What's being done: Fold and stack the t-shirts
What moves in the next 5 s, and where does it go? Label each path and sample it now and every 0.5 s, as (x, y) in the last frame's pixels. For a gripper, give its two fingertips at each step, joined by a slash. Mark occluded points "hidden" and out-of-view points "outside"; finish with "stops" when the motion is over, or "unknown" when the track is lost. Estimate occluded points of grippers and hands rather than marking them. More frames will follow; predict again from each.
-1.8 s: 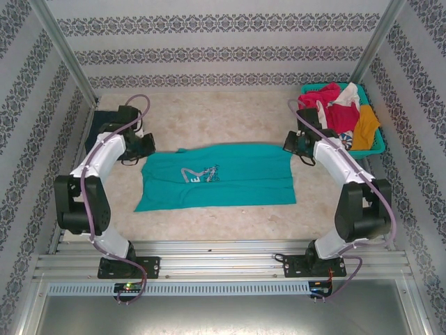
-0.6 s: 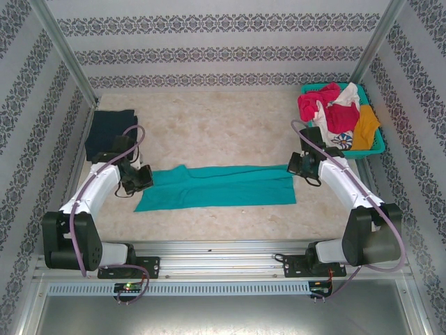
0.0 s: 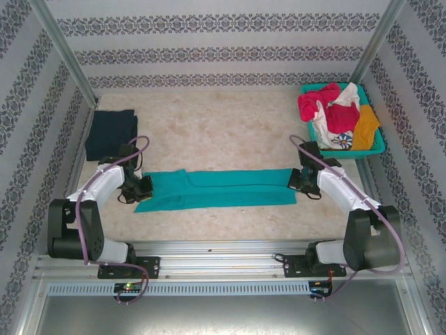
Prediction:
teal t-shirt: (217, 189) (217, 190) (217, 190) (222, 175) (219, 170) (218, 170) (217, 168) (225, 162) (235, 160) (239, 164) (241, 166)
robot's left gripper: (149, 198)/(149, 198) (137, 202)/(155, 194) (159, 190)/(166, 186) (172, 154)/(179, 150) (183, 125)/(199, 117) (171, 123)/(191, 115) (162, 168)/(184, 159) (181, 170)/(202, 165) (236, 173)/(250, 188) (233, 172)/(246, 190) (236, 176)/(245, 182)
robot's right gripper: (298, 187)/(298, 187) (290, 185)/(305, 190) (251, 175)/(267, 178) (252, 180)/(267, 184) (232, 191)/(248, 193) (223, 145)/(239, 147) (189, 133)/(201, 134) (201, 127)/(212, 130) (225, 121)/(236, 126) (242, 131)/(254, 137) (265, 174)/(279, 179)

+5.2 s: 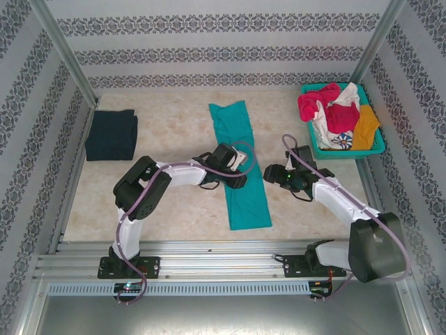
teal t-shirt: (241, 166) (229, 156) (227, 155) (227, 155) (228, 157) (228, 155) (229, 151) (229, 148) (229, 145) stops
robot's left gripper: (237, 177)/(243, 181) (221, 165)/(230, 168) (180, 161)/(192, 158) (174, 165)/(186, 162) (173, 165)/(186, 162) (175, 164)/(187, 161) (174, 164)/(190, 164) (174, 167)/(191, 170) (176, 165)/(192, 169) stops
robot's right gripper: (267, 175)/(281, 181) (245, 191)/(262, 187) (222, 214)/(227, 197) (220, 217)/(221, 204) (224, 211)/(224, 211) (228, 212)/(228, 212) (227, 178)/(227, 177) (229, 160)/(229, 159) (226, 150)/(226, 150) (225, 151)/(226, 146) (227, 151)/(232, 132)

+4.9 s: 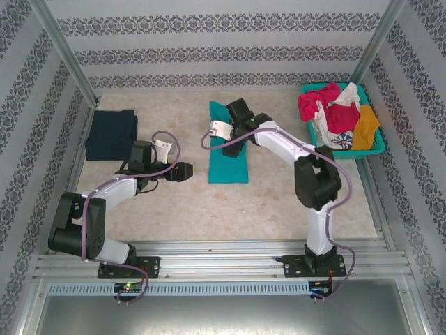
teal t-shirt: (228, 143) (228, 143) (228, 143) (229, 147) (234, 163) (236, 165) (237, 165) (238, 165) (236, 164) stops
robot's left gripper: (178, 164)/(194, 168) (178, 162)/(194, 167) (177, 162)/(193, 167) (176, 165)/(192, 170) (180, 160)/(197, 154) (209, 144)/(220, 140) (219, 148)/(222, 146) (219, 157)/(219, 157) (218, 166)/(218, 166) stops
robot's right gripper: (225, 150)/(230, 133) (224, 186)/(225, 170) (226, 189)/(226, 177) (227, 180)/(227, 180) (233, 200)/(233, 200) (236, 200)/(236, 200) (238, 198)/(238, 198) (240, 198)/(240, 198) (238, 169)/(238, 169) (233, 146)/(233, 146) (230, 142)/(230, 142)

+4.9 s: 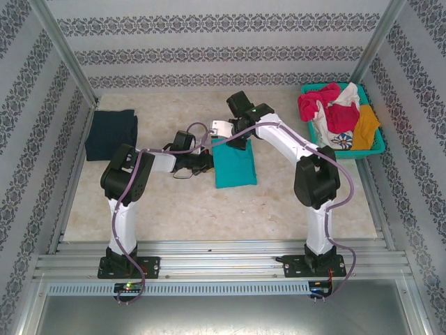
teal t-shirt: (234, 162) (234, 162) (234, 162) (234, 162) (235, 161) (235, 161) (235, 161) (235, 161) (222, 157) (216, 155) (216, 155)
robot's left gripper: (217, 166)/(217, 166) (217, 166)/(217, 166) (215, 167)/(217, 165) (194, 169)/(205, 163) (217, 140)/(224, 139) (219, 148)/(227, 147) (205, 145)/(226, 144) (173, 164)/(194, 159) (173, 166)/(193, 161) (188, 159)/(204, 152) (192, 155)/(207, 148)
robot's right gripper: (230, 142)/(230, 142) (228, 143)/(229, 140) (227, 146)/(235, 127) (233, 137)/(253, 131) (246, 144)/(254, 144) (250, 147)/(256, 148) (247, 146)/(256, 150) (246, 160)/(256, 163) (228, 157)/(234, 159) (224, 147)/(239, 150) (225, 150)/(234, 151)

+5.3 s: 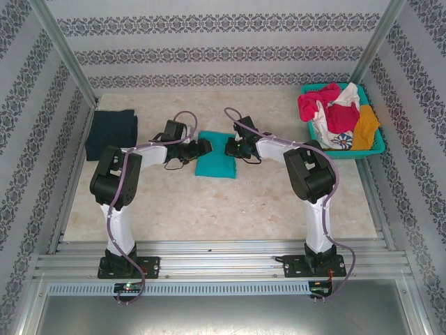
teal t-shirt: (217, 154) (216, 154) (216, 151) (209, 155) (170, 145) (135, 125) (120, 122) (117, 129) (116, 132) stops
robot's left gripper: (198, 156)/(211, 150) (202, 157)/(213, 151) (210, 151)/(211, 150) (203, 151)/(204, 151) (163, 142)/(164, 142) (123, 120)/(124, 120) (114, 116)/(115, 116) (111, 126)/(112, 126) (100, 133)/(108, 133) (88, 132)/(111, 128) (100, 132)/(121, 127)
robot's right gripper: (228, 151)/(230, 152) (227, 151)/(229, 151) (227, 150)/(229, 151) (221, 144)/(240, 146) (197, 164)/(212, 152) (182, 164)/(194, 148) (185, 168)/(197, 152) (186, 169)/(198, 153) (187, 170)/(200, 156) stops

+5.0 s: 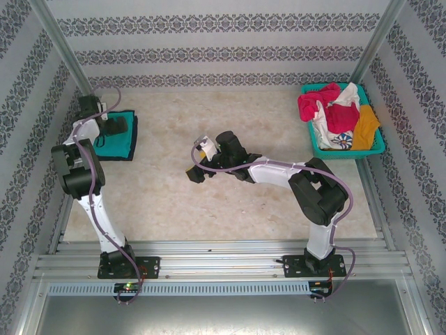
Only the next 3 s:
robot's left gripper: (100, 132)/(121, 127) (98, 136)/(118, 128) (92, 123)/(114, 115) (117, 151)/(141, 147) (120, 166)/(143, 162) (128, 155)/(150, 153) (133, 156)/(156, 156)
robot's right gripper: (187, 171)/(200, 157) (187, 171)/(200, 156) (191, 167)/(205, 153) (246, 145)/(268, 140) (292, 155)/(317, 156) stops

